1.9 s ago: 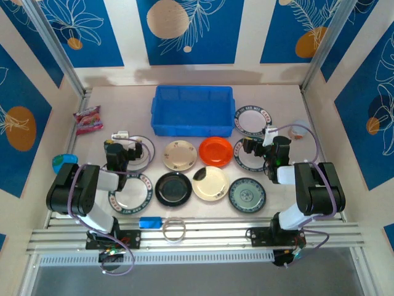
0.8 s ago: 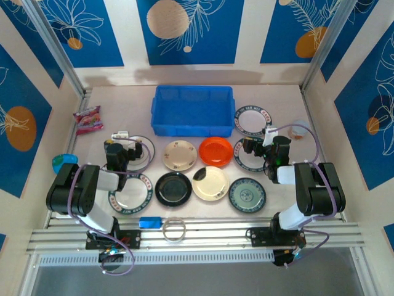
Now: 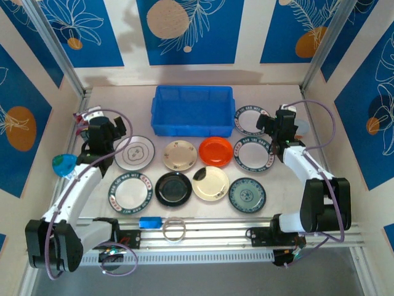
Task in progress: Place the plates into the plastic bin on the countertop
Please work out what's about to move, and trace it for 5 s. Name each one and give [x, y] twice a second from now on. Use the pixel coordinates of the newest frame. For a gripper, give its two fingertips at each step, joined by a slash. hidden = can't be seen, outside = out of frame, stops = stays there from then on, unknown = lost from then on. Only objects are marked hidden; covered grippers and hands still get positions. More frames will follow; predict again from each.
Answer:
white plate with green lettered rim: [252, 121] [252, 121] [252, 121] [252, 121] [252, 120] [250, 119] [250, 117] [263, 111] [258, 92] [231, 94] [205, 99]
robot's left gripper: [91, 129]/[115, 121] [125, 114]/[144, 108] [150, 114]/[168, 110] [153, 114]/[170, 110] [153, 114]/[171, 110] [155, 116]/[172, 113] [157, 114]/[174, 111] [159, 114]/[175, 111] [165, 110]/[180, 107] [177, 106]/[187, 102] [182, 105]/[187, 101]
robot's right gripper: [265, 119]/[286, 126] [262, 101]/[275, 110] [270, 114]/[278, 122] [265, 127]/[273, 134] [263, 126]/[269, 132] [262, 127]/[266, 131] [263, 126]/[263, 127] [277, 117]/[278, 117] [278, 97]/[278, 97] [239, 94]/[239, 94] [223, 100]/[223, 100]

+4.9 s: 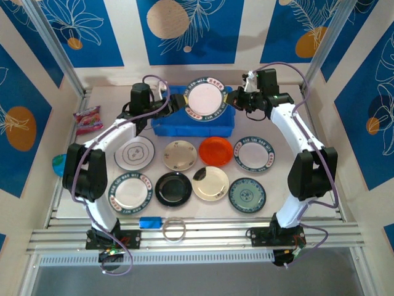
white plate with green lettered rim: [206, 99] [202, 100] [199, 100] [201, 103] [205, 107] [209, 110] [208, 112] stops
robot's left gripper: [181, 106]/[188, 101] [184, 101]/[185, 101] [184, 101]/[185, 101] [185, 100]/[186, 100] [197, 104]/[198, 103] [198, 110]/[198, 109] [196, 111]/[198, 110] [191, 114]/[198, 111] [192, 116]/[201, 112] [188, 113]/[204, 109] [172, 88]/[192, 85]
robot's right gripper: [225, 100]/[226, 101] [218, 103]/[218, 103] [218, 98]/[226, 103] [241, 94]/[250, 100] [240, 95]/[249, 101] [239, 101]/[248, 107] [233, 103]/[242, 109] [230, 108]/[239, 113] stops

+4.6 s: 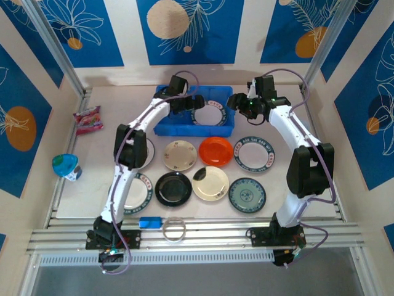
small beige plate: [180, 155] [180, 155] [180, 155] [180, 155] [180, 155] [180, 155] [180, 154] [180, 153] [182, 149] [185, 144] [186, 139]
robot's left gripper: [185, 109]/[202, 105] [168, 94]/[188, 91] [146, 134]/[167, 131] [153, 154]/[164, 151] [157, 159]/[167, 156] [161, 162]/[168, 159] [164, 161]/[168, 160] [168, 157]/[168, 156] [165, 150]/[165, 149] [169, 142]/[170, 142] [170, 142]/[171, 142]
robot's right gripper: [229, 105]/[239, 110] [227, 114]/[237, 118] [229, 140]/[239, 143] [224, 148]/[231, 150] [222, 150]/[229, 152] [221, 151]/[228, 153] [221, 151]/[227, 154] [219, 150]/[225, 152] [214, 146]/[221, 148] [207, 140]/[216, 143] [207, 134]/[217, 136]

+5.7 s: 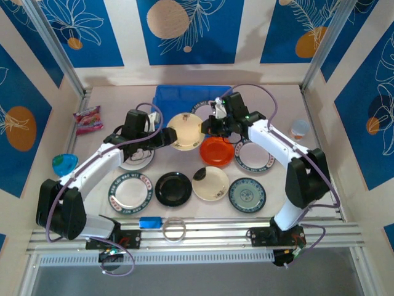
small beige plate: [186, 131] [182, 110] [179, 105] [177, 110] [174, 115] stops
robot's left gripper: [164, 141]/[175, 137] [139, 123]/[149, 120] [145, 120]/[153, 118] [151, 121]/[155, 120] [151, 123]/[157, 122] [151, 123]/[159, 121] [151, 118]/[162, 116] [157, 115]/[168, 114] [170, 116]/[181, 115] [175, 120]/[185, 119] [177, 121]/[187, 119]
robot's right gripper: [202, 130]/[202, 130] [195, 100]/[195, 100] [194, 106]/[194, 106] [192, 114]/[193, 114] [187, 116]/[187, 117] [184, 115]/[191, 117] [184, 109]/[191, 112] [197, 107]/[204, 110] [244, 139]/[250, 143] [263, 164]/[269, 171] [263, 169]/[267, 175]

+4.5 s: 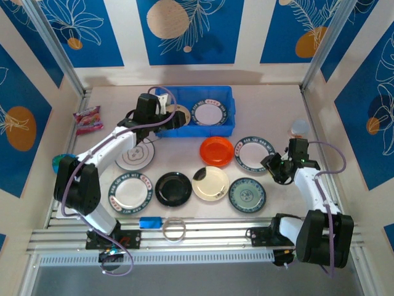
white plate with green lettered rim: [254, 154] [254, 154] [254, 154] [254, 154] [254, 154] [254, 153] [257, 153] [250, 142] [235, 126] [213, 120] [208, 114]
robot's left gripper: [175, 120]/[185, 119] [177, 121]/[187, 119] [178, 121]/[188, 120] [178, 122]/[188, 120] [178, 123]/[187, 121] [178, 125]/[188, 123] [178, 124]/[188, 122] [180, 124]/[190, 122] [188, 118]/[197, 115] [188, 119]/[195, 117] [190, 117]/[190, 117]
robot's right gripper: [263, 165]/[269, 171] [263, 169]/[267, 175] [263, 169]/[267, 175] [262, 169]/[265, 174] [262, 169]/[265, 174] [263, 167]/[265, 170] [267, 164]/[267, 164] [283, 152]/[283, 152] [256, 136]/[256, 136] [228, 128]/[228, 128] [223, 125]/[227, 128]

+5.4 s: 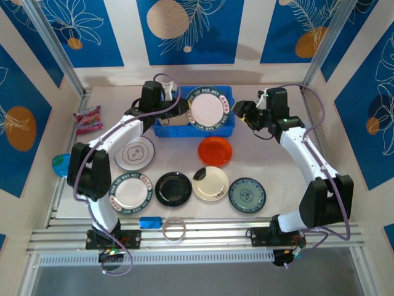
robot's left gripper: [189, 106]/[189, 105] [190, 101]/[190, 101] [191, 106]/[191, 106] [192, 109]/[192, 109] [189, 106]/[197, 101] [188, 105]/[197, 101] [189, 111]/[197, 107] [184, 91]/[195, 89] [195, 122]/[205, 123] [222, 156]/[230, 162] [239, 166]/[245, 173]
robot's right gripper: [234, 110]/[241, 117] [244, 110]/[251, 117] [245, 112]/[251, 120] [244, 114]/[250, 122] [242, 115]/[247, 122] [242, 116]/[247, 123] [242, 118]/[248, 125] [240, 139]/[245, 143] [240, 154]/[245, 158] [260, 148]/[265, 154] [265, 150]/[268, 156]

